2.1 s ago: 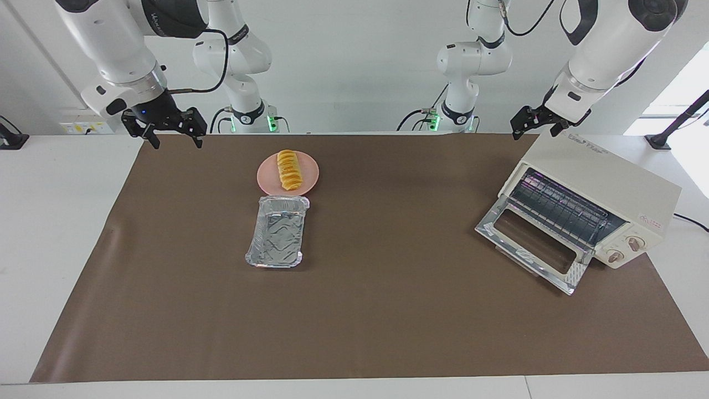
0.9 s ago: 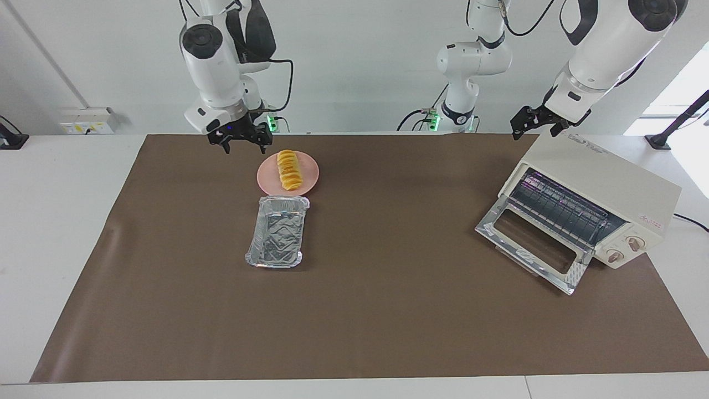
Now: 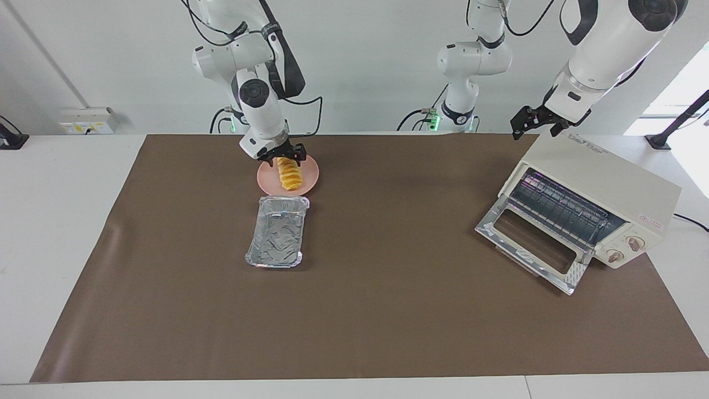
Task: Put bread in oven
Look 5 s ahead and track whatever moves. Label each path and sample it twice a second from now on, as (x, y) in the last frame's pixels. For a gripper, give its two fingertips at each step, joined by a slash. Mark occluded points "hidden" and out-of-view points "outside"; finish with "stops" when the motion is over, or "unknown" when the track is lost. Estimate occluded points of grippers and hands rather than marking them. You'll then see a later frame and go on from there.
yellow ridged bread loaf: (289, 170) (289, 170) (289, 171) (281, 172) (278, 210) (279, 225) (283, 232) stops
robot's right gripper: (273, 165)/(298, 165) (278, 170)/(295, 170) (286, 167)/(290, 167) (280, 166)/(283, 166) (277, 210)/(280, 210) (278, 222)/(282, 223) (282, 226)/(285, 226) (282, 229)/(287, 230) (264, 219)/(291, 222) (242, 219)/(269, 224) (246, 218)/(263, 221)

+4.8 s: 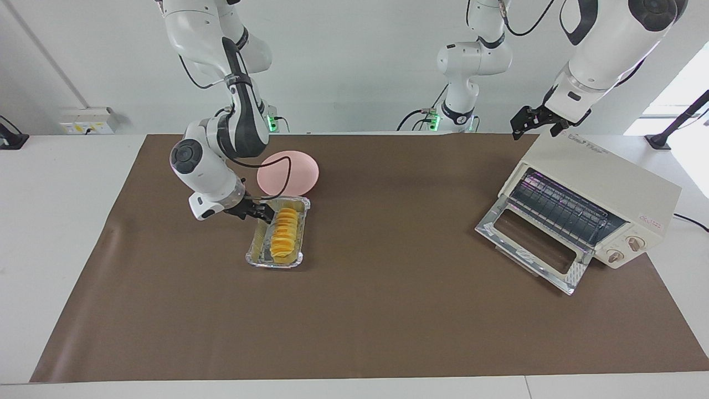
yellow ridged bread loaf: (285, 233) (280, 230) (289, 234) (363, 207) (398, 225) (396, 240) stops
aluminium foil tray: (279, 232) (275, 230) (284, 232) (364, 205) (399, 223) (396, 238) (393, 243) stops
robot's left gripper: (518, 137)/(553, 133) (518, 137)/(553, 133) (518, 137)/(553, 133) (518, 137)/(553, 133) (518, 137)/(553, 133) (518, 137)/(553, 133) (519, 138)/(554, 135) (510, 146)/(545, 142) (456, 185)/(490, 183) (377, 222)/(410, 221) (352, 229)/(382, 230)
robot's right gripper: (244, 217)/(269, 221) (252, 220)/(260, 221) (263, 219)/(264, 219) (332, 196)/(333, 196) (372, 215)/(372, 215) (371, 229)/(372, 229) (364, 231)/(380, 229) (341, 214)/(373, 209) (264, 185)/(299, 179) (225, 156)/(261, 151) (191, 151)/(229, 148)

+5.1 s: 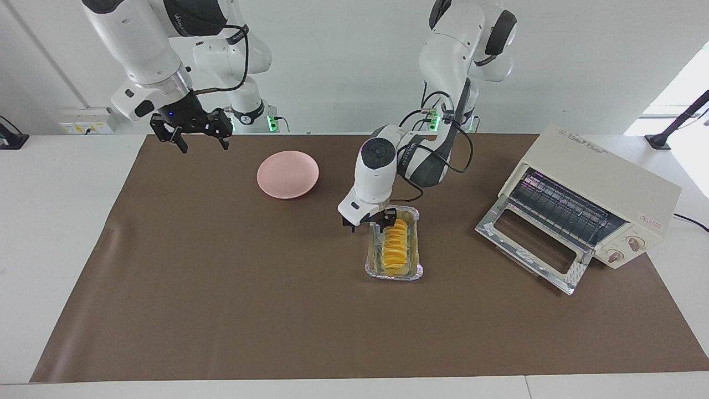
yellow ridged bread loaf: (394, 244) (396, 244) (412, 239) (474, 238) (540, 226) (551, 214) (555, 205) stops
aluminium foil tray: (393, 243) (395, 242) (417, 238) (477, 238) (544, 226) (558, 216) (558, 208) stops
robot's left gripper: (352, 230)/(381, 230) (367, 233)/(370, 233) (389, 231)/(389, 231) (492, 239)/(492, 239) (521, 235)/(521, 235) (535, 228)/(535, 227) (539, 216)/(539, 215) (539, 209)/(539, 209) (534, 218)/(548, 203) (528, 228)/(558, 211) (533, 182)/(568, 173)
robot's right gripper: (188, 150)/(226, 147) (180, 148)/(219, 146) (177, 147)/(216, 146) (169, 146)/(208, 146) (169, 145)/(207, 147) (164, 149)/(203, 149) stops

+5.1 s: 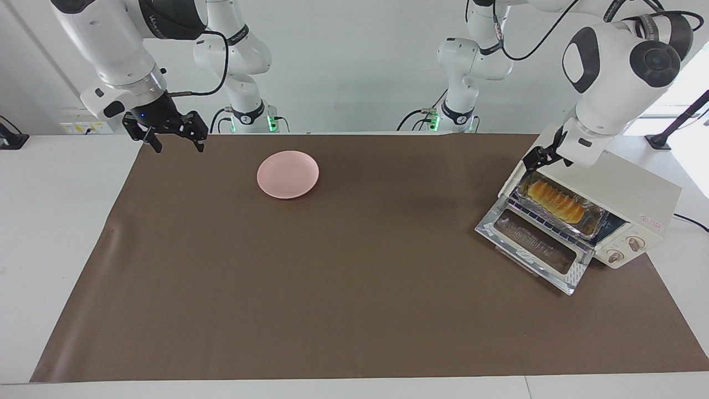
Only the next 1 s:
robot's left gripper: (532, 176)/(567, 168) (518, 149)/(553, 146) (520, 151)/(554, 148)

